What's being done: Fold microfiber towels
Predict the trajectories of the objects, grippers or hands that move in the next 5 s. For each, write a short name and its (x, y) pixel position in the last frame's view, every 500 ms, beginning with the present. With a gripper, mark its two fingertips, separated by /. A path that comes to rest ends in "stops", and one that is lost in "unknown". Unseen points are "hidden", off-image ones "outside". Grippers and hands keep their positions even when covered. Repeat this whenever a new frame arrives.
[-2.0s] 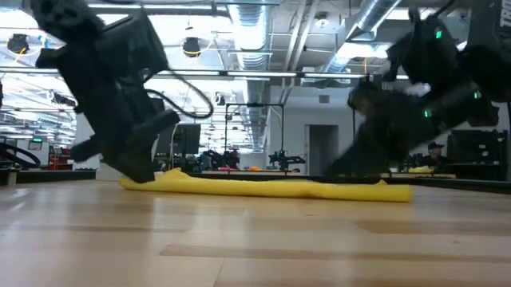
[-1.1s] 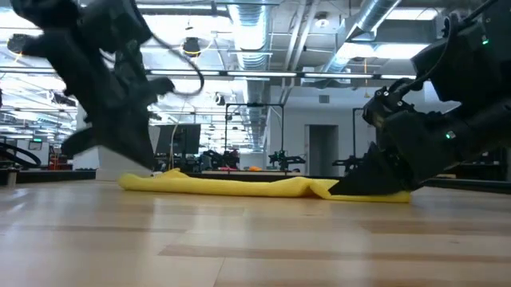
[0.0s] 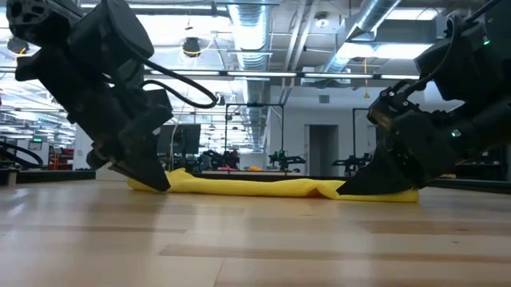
yellow microfiber towel: (272, 187) (266, 188) (266, 188) (271, 189) (271, 189) (271, 189) (267, 188) (260, 186) (250, 185) (236, 186) (235, 186)
robot's left gripper: (154, 202)/(154, 202) (149, 151)/(149, 151) (118, 192)/(118, 192) (128, 169)/(128, 169) (207, 101)/(207, 101) (255, 149)/(255, 149) (257, 159)/(257, 159) stops
robot's right gripper: (344, 207)/(344, 207) (347, 209)/(347, 209) (347, 210)/(347, 210) (349, 189)/(349, 189) (411, 157)/(404, 157) (434, 180)/(414, 175) (434, 204)/(428, 202) (394, 155)/(393, 155) (303, 156)/(302, 156) (279, 183)/(278, 181) (277, 147)/(272, 143)

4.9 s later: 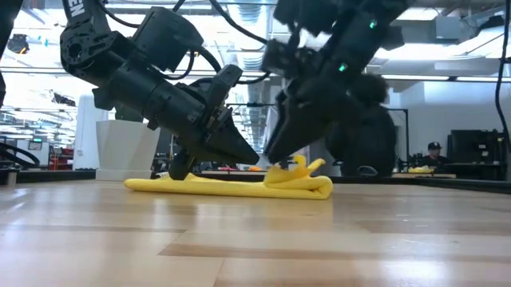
robot's left gripper: (257, 159)/(257, 159) (256, 161)/(256, 161) (234, 152)/(234, 152) (217, 168)/(217, 168) (218, 166)/(218, 166) (218, 165)/(218, 165) (218, 165)/(218, 165) (223, 118)/(223, 118) (194, 111)/(194, 111) (185, 125)/(185, 125) (175, 137)/(175, 137)
robot's right gripper: (270, 163)/(266, 158) (327, 141)/(321, 138) (274, 159)/(272, 155) (255, 181)/(255, 176) (258, 179)/(258, 179) (243, 162)/(243, 161) (243, 166)/(243, 164) (244, 110)/(247, 115) (263, 128)/(265, 130) (244, 172)/(244, 172) (245, 179)/(246, 179)

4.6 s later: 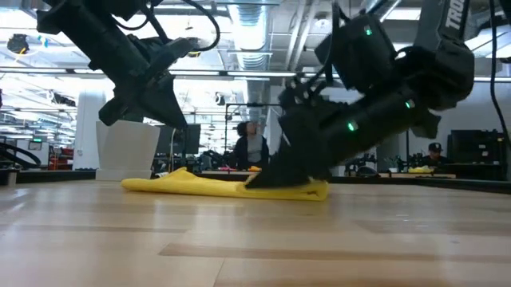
yellow microfiber towel: (228, 187) (229, 187) (231, 187) (232, 187) (234, 186) (238, 186) (247, 183) (254, 177) (266, 175) (279, 173) (287, 171)
robot's left gripper: (185, 127)/(185, 127) (169, 135)/(169, 135) (130, 168)/(144, 163) (121, 195)/(139, 192) (141, 188)/(142, 187) (145, 173)/(145, 173) (172, 146)/(172, 146) (214, 108)/(215, 108) (265, 117)/(266, 117) (286, 119)/(287, 119) (297, 111)/(297, 111)
robot's right gripper: (245, 181)/(245, 181) (240, 149)/(241, 149) (251, 97)/(254, 100) (259, 114)/(262, 117) (253, 171)/(253, 171) (259, 188)/(259, 188) (269, 125)/(269, 125) (286, 167)/(287, 167) (301, 147)/(301, 147) (333, 162)/(333, 162) (335, 187)/(335, 187)

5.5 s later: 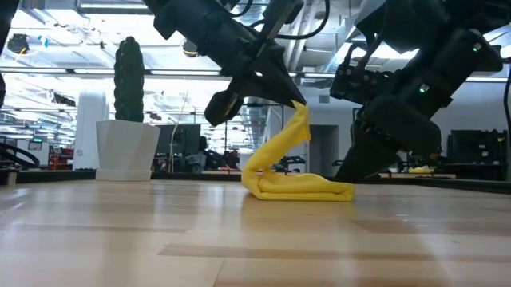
yellow microfiber towel: (290, 169) (291, 167) (297, 166) (295, 179) (295, 183) (295, 185) (295, 184) (300, 171) (299, 165) (303, 175) (303, 175)
robot's left gripper: (303, 105)/(303, 105) (308, 98)/(309, 97) (327, 105)/(332, 97) (329, 110)/(343, 87) (285, 65)/(295, 43) (259, 71)/(269, 54) (257, 74)/(267, 57) (253, 79)/(264, 63) (232, 100)/(245, 85) (236, 104)/(248, 90) (273, 166)/(273, 166)
robot's right gripper: (334, 186)/(334, 186) (334, 186)/(334, 186) (334, 187)/(334, 186) (352, 167)/(351, 167) (381, 152)/(372, 151) (373, 199)/(346, 180) (349, 185)/(338, 176) (326, 140)/(325, 139) (307, 121)/(307, 120) (309, 148)/(309, 147) (309, 150)/(308, 149)

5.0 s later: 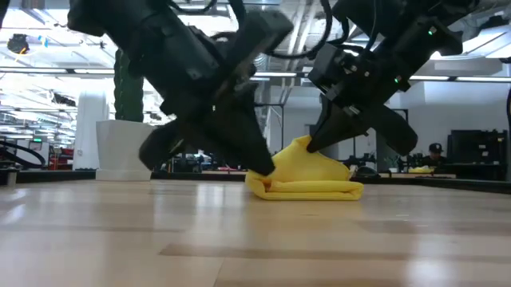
yellow microfiber towel: (303, 175) (304, 175) (306, 175) (306, 175) (307, 175) (309, 177) (306, 177) (292, 175) (279, 172) stops
robot's left gripper: (273, 166)/(273, 166) (252, 172)/(252, 172) (276, 163)/(276, 163) (263, 184)/(263, 184) (216, 186)/(216, 186) (317, 184)/(317, 184) (274, 186)/(274, 186) (234, 195)/(234, 195) (240, 146)/(240, 146) (244, 142)/(244, 142) (249, 134)/(249, 134)
robot's right gripper: (309, 150)/(308, 149) (308, 148)/(308, 147) (306, 147)/(305, 147) (306, 147)/(305, 147) (306, 149)/(306, 148) (304, 152)/(304, 152) (313, 157)/(312, 156) (309, 150)/(309, 150) (295, 140)/(295, 139) (307, 153)/(304, 151) (350, 182)/(335, 175)

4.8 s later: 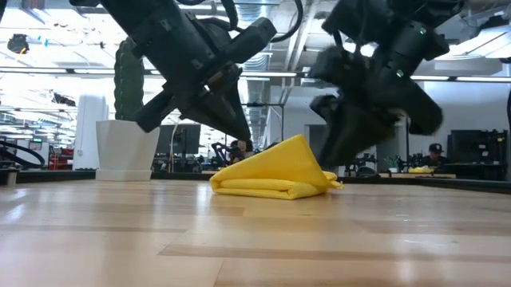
yellow microfiber towel: (277, 174) (277, 174) (279, 175) (279, 175) (267, 170) (267, 169) (267, 169) (277, 171) (283, 173) (271, 170) (259, 166)
robot's left gripper: (248, 137)/(248, 137) (250, 134)/(250, 134) (249, 136)/(249, 136) (249, 137)/(249, 137) (248, 137)/(248, 137) (252, 131)/(252, 131) (295, 159)/(295, 159) (271, 187)/(271, 187) (270, 218)/(270, 218) (227, 223)/(227, 223) (223, 111)/(223, 111)
robot's right gripper: (323, 164)/(314, 160) (338, 177)/(323, 169) (335, 194)/(321, 185) (326, 180)/(325, 180) (286, 137)/(286, 137) (274, 125)/(274, 125) (279, 132)/(279, 131) (283, 136)/(283, 136) (279, 143)/(279, 142) (273, 132)/(273, 132) (277, 138)/(277, 138)

